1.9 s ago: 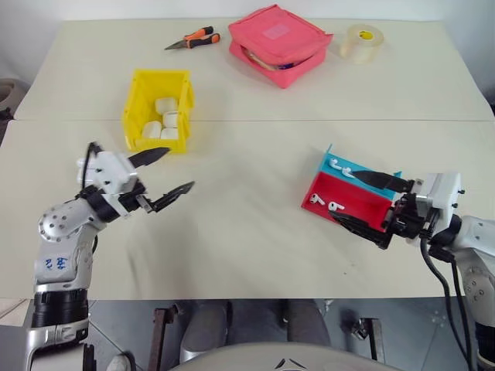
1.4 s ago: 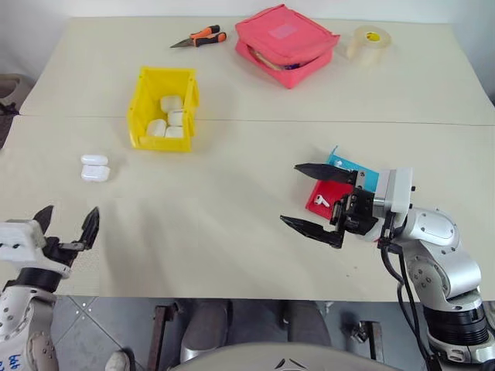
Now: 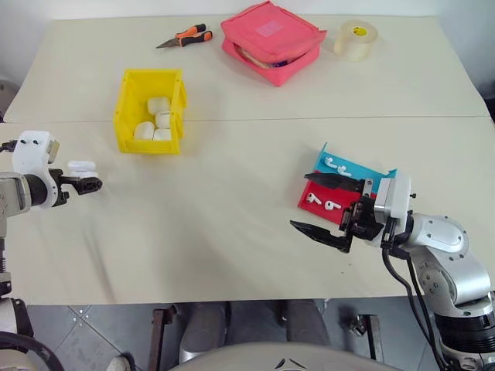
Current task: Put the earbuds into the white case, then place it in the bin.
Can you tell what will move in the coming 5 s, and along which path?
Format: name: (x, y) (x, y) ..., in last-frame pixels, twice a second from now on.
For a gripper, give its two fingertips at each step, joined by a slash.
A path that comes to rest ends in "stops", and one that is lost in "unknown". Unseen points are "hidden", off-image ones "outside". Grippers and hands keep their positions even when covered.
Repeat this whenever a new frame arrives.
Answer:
white earbud case: (83, 174) (97, 174) (114, 177) (217, 185) (276, 197) (284, 205) stops
left gripper: (97, 181)/(102, 184) (104, 178)/(118, 184) (111, 178)/(133, 187) (218, 174)/(231, 205) (281, 180)/(287, 221) (290, 187)/(294, 229) stops
right gripper: (304, 175)/(290, 221) (307, 173)/(291, 218) (309, 170)/(292, 216) (365, 185)/(342, 226) (392, 198)/(368, 235) (370, 198)/(349, 227) (347, 197)/(332, 219) (340, 200)/(332, 216) (339, 203)/(334, 214) (338, 204)/(335, 214) (338, 207)/(335, 215)

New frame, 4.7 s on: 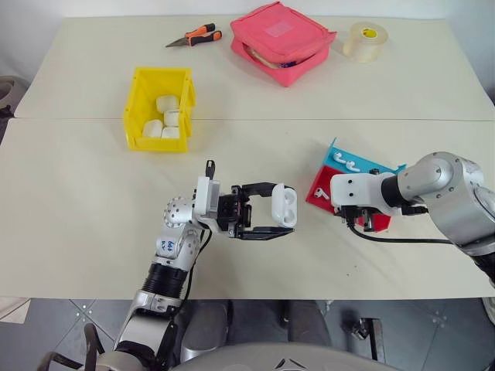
white earbud case: (285, 206) (284, 207) (281, 200) (283, 185) (282, 182) (280, 182) (266, 182) (258, 183) (259, 182) (267, 182) (268, 183)
white earbud: hidden hidden (343, 183) (321, 150) (293, 164) (288, 169) (272, 173) (262, 175) (262, 174) (270, 174) (271, 175)
left gripper: (290, 188)/(295, 230) (290, 189)/(294, 231) (286, 183)/(290, 224) (288, 171)/(292, 211) (287, 169)/(291, 209) (285, 169)/(289, 208) (271, 169)/(275, 206) (262, 170)/(268, 205) (262, 169)/(270, 203) (270, 169)/(278, 204) (271, 169)/(280, 204)
right gripper: (338, 205)/(335, 213) (339, 209)/(335, 216) (339, 175)/(336, 188) (320, 141)/(312, 154) (293, 154)/(286, 168) (301, 162)/(292, 178) (346, 170)/(327, 203) (388, 168)/(363, 206) (391, 148)/(371, 181) (360, 138)/(350, 168) (346, 146)/(342, 169)

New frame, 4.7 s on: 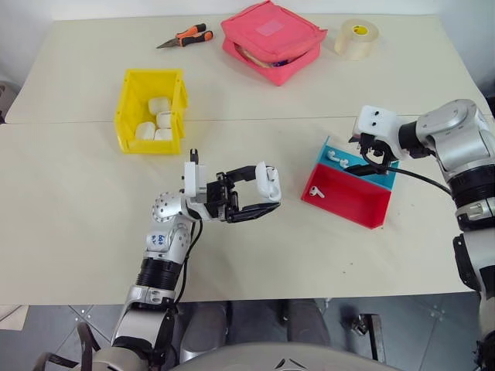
white earbud case: (268, 182) (268, 183) (268, 183) (271, 181) (277, 177) (280, 170) (281, 166) (280, 165) (278, 160) (263, 179) (259, 196)
white earbud: (271, 175) (271, 175) (271, 175) (274, 173) (280, 169) (283, 162) (284, 158) (283, 157) (282, 153) hidden hidden
white earbud: (346, 164) (346, 164) (345, 163) (353, 155) (339, 147) (303, 157) (290, 163) (288, 163) (285, 164) hidden hidden
left gripper: (271, 169)/(280, 204) (271, 170)/(280, 205) (271, 170)/(280, 205) (274, 167)/(283, 203) (280, 163)/(288, 199) (283, 158)/(292, 193) (284, 155)/(293, 189) (283, 154)/(293, 188) (280, 150)/(289, 183) (267, 167)/(270, 199) (263, 182)/(263, 213)
right gripper: (349, 141)/(343, 170) (344, 149)/(341, 169) (342, 156)/(340, 168) (351, 150)/(348, 159) (337, 142)/(333, 152) (303, 151)/(299, 160) (290, 156)/(286, 165) (289, 156)/(285, 164) (289, 158)/(282, 175) (292, 169)/(288, 181) (283, 188)/(282, 192)

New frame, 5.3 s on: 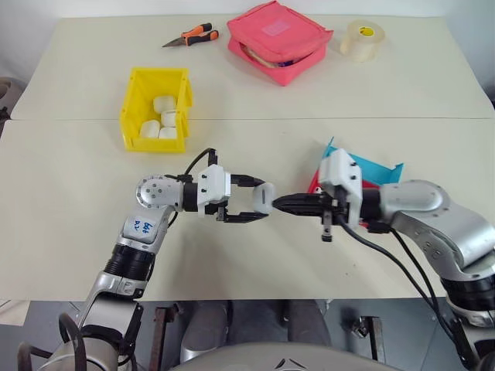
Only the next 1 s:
white earbud case: (264, 199) (214, 184) (134, 160)
left gripper: (268, 184)/(268, 214) (213, 171)/(224, 199) (124, 156)/(151, 162)
right gripper: (274, 201)/(272, 205) (329, 180)/(316, 196) (337, 162)/(309, 201)

